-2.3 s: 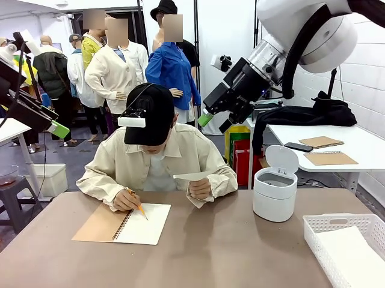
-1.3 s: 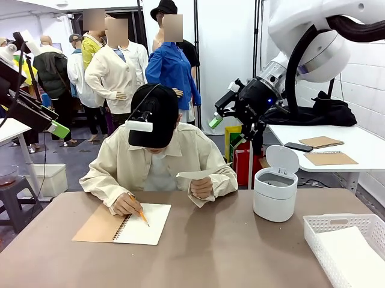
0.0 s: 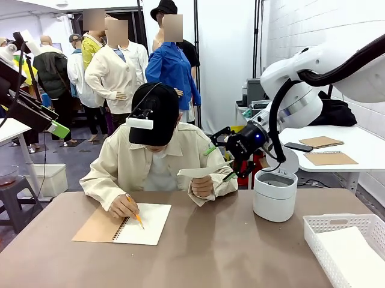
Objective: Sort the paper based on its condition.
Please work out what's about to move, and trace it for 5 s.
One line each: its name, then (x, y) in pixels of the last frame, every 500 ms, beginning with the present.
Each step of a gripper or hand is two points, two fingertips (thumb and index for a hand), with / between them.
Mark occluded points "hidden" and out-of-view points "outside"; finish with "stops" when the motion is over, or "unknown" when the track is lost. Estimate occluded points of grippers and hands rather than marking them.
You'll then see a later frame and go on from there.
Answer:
white paper sheet: (203, 170) (203, 169) (202, 167) (202, 165) (211, 162) (251, 169) (300, 176) (327, 199) (341, 215) (341, 215) (342, 222)
orange pencil: (135, 212) (128, 216) (128, 216) (131, 212) (134, 209) (136, 207) (145, 200) (147, 203) (146, 200) (144, 200) (143, 197)
hand on the left: (138, 212)/(136, 218) (132, 214)/(128, 221) (131, 212)/(128, 221) (134, 209)/(131, 218) (136, 206)/(134, 215) (139, 204)/(136, 212) (147, 199)/(144, 204) (148, 201)/(146, 207) (147, 198)/(144, 203) stops
robot's right gripper: (223, 182)/(204, 157) (211, 177)/(201, 161) (206, 169)/(205, 168) (207, 169)/(206, 168) (213, 159)/(213, 159) (245, 161)/(245, 161) (297, 171)/(297, 170) (328, 199)/(328, 199) (341, 214)/(341, 214) (341, 212)/(340, 212) (347, 224)/(347, 224)

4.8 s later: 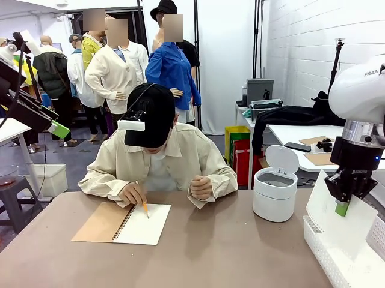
white paper sheet: (340, 215) (345, 231) (351, 247) (350, 249) (348, 251) (347, 251) (352, 256) (354, 259) stops
orange pencil: (143, 200) (141, 198) (137, 200) (138, 197) (138, 195) (134, 197) (123, 182) (122, 158) (125, 150) (125, 150) (120, 167)
hand on the left: (145, 199)/(142, 205) (143, 198)/(140, 204) (140, 199)/(137, 206) (141, 197)/(137, 203) (141, 195)/(138, 201) (137, 196)/(133, 203) (126, 181)/(122, 187) (125, 159)/(121, 159) (128, 151)/(125, 147) (129, 152)/(126, 147) (124, 169)/(119, 169)
hand on the right: (196, 177)/(191, 183) (196, 177)/(191, 183) (196, 177)/(191, 184) (196, 177)/(191, 184) (196, 177)/(191, 184) (196, 177)/(191, 184) (189, 183)/(184, 190) (170, 199)/(167, 207) (143, 224)/(144, 237) (140, 231)/(139, 244) (141, 229)/(141, 240)
robot's right gripper: (342, 215)/(342, 215) (359, 241)/(359, 241) (353, 251)/(353, 251) (344, 254)/(343, 254) (362, 257)/(347, 255) outside/(369, 255) outside/(383, 261) outside outside outside/(364, 215) (339, 154)/(315, 173)

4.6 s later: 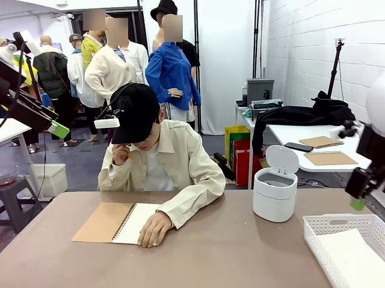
white paper sheet: (143, 224) (143, 223) (143, 221) (143, 220) (143, 219) (147, 213) (165, 207) (150, 197) (129, 189) (130, 184) (140, 203)
orange pencil: (125, 151) (118, 171) (112, 191) (108, 223) (108, 224) (108, 224) (108, 224) (109, 211) (111, 198) (117, 196) (109, 200)
hand on the left: (129, 152)/(126, 148) (122, 174)/(117, 174) (116, 196)/(108, 200) (114, 224)/(105, 236) (115, 226)/(106, 237) (115, 226)/(106, 238) (115, 226)/(106, 238) (114, 210)/(111, 218) (114, 194)/(117, 198) (120, 190)/(124, 195) (118, 197)/(108, 200)
hand on the right: (141, 231)/(139, 244) (141, 229)/(141, 239) (142, 227)/(143, 234) (144, 224)/(146, 229) (145, 224)/(148, 229) (152, 219)/(153, 223) (176, 206)/(175, 210) (167, 194)/(165, 204) (151, 184)/(147, 200) (149, 186)/(144, 195) (160, 200)/(161, 205)
robot's right gripper: outside/(356, 207) (326, 145)/(303, 165) (260, 115)/(241, 129) (227, 97)/(205, 105) (212, 107)/(191, 112) (212, 108)/(191, 113) (212, 108)/(191, 113) (212, 108)/(191, 113) (212, 108)/(191, 113) (216, 108)/(195, 113) (222, 113)/(201, 118)

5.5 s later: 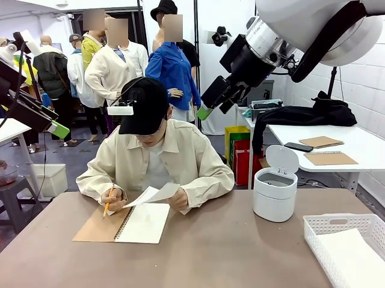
white paper sheet: (153, 195) (154, 191) (159, 187) (172, 183) (188, 179) (208, 173) stops
hand on the left: (115, 199)/(106, 202) (114, 200)/(105, 203) (114, 201)/(104, 204) (115, 201)/(105, 204) (115, 203)/(108, 206) (116, 207)/(112, 212) stops
hand on the right: (169, 190)/(166, 200) (171, 189)/(166, 197) (174, 187)/(169, 194) (180, 184)/(175, 191) (189, 181)/(184, 187) (202, 176)/(197, 182) stops
robot's right gripper: (221, 112)/(200, 117) (221, 112)/(200, 117) (221, 112)/(200, 117) (221, 112)/(200, 117) (221, 112)/(200, 117) (221, 112)/(200, 117) (239, 141)/(216, 140) (257, 172)/(230, 162) (251, 177)/(226, 162) (238, 193)/(214, 172) (223, 187)/(205, 162)

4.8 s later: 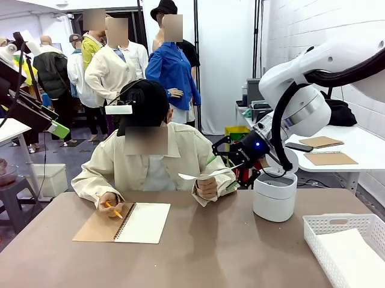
white paper sheet: (210, 173) (210, 173) (210, 173) (212, 173) (213, 173) (228, 163) (253, 145) (273, 136) (284, 137) (293, 140) (312, 151)
orange pencil: (110, 206) (110, 206) (110, 206) (110, 206) (110, 206) (110, 206) (110, 206) (114, 204) (125, 198) (134, 196) (134, 198)
hand on the left: (117, 208)/(114, 213) (117, 208)/(114, 213) (117, 208)/(114, 213) (117, 208)/(114, 213) (117, 208)/(114, 213) (117, 208)/(114, 213) (117, 208)/(114, 213) (121, 205)/(118, 210) (130, 199)/(128, 204) (138, 198)/(136, 202) (138, 200)/(136, 205)
hand on the right: (202, 175)/(197, 182) (202, 175)/(197, 182) (202, 175)/(197, 182) (202, 177)/(197, 184) (202, 178)/(197, 185) (192, 185)/(189, 192) (176, 195)/(176, 202) (164, 201)/(165, 210) (159, 200)/(156, 214) (156, 199)/(151, 216) (155, 200)/(151, 216)
robot's right gripper: (225, 190)/(206, 166) (222, 188)/(207, 165) (215, 182)/(209, 172) (212, 175)/(212, 175) (211, 173)/(211, 173) (220, 154)/(220, 154) (250, 134)/(250, 134) (279, 130)/(279, 130) (294, 133)/(294, 133) (291, 133)/(290, 133) (316, 146)/(316, 146)

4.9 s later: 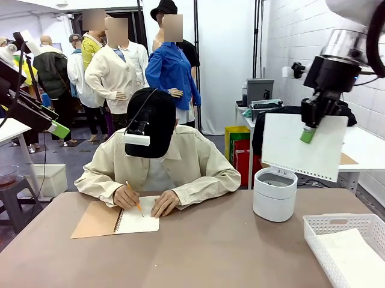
white paper sheet: (304, 147) (343, 167) (369, 210) (366, 221) (361, 226) (353, 231) (352, 238) (355, 250) (355, 247) (355, 247) (357, 251)
robot's right gripper: (309, 143)/(309, 143) (353, 168)/(353, 168) (377, 214)/(377, 214) (374, 217)/(374, 217) (361, 230)/(361, 230) (354, 228)/(354, 228) (355, 234)/(355, 234) (369, 251)/(368, 251) (367, 246)/(366, 246) (372, 249)/(364, 247) outside/(383, 237)

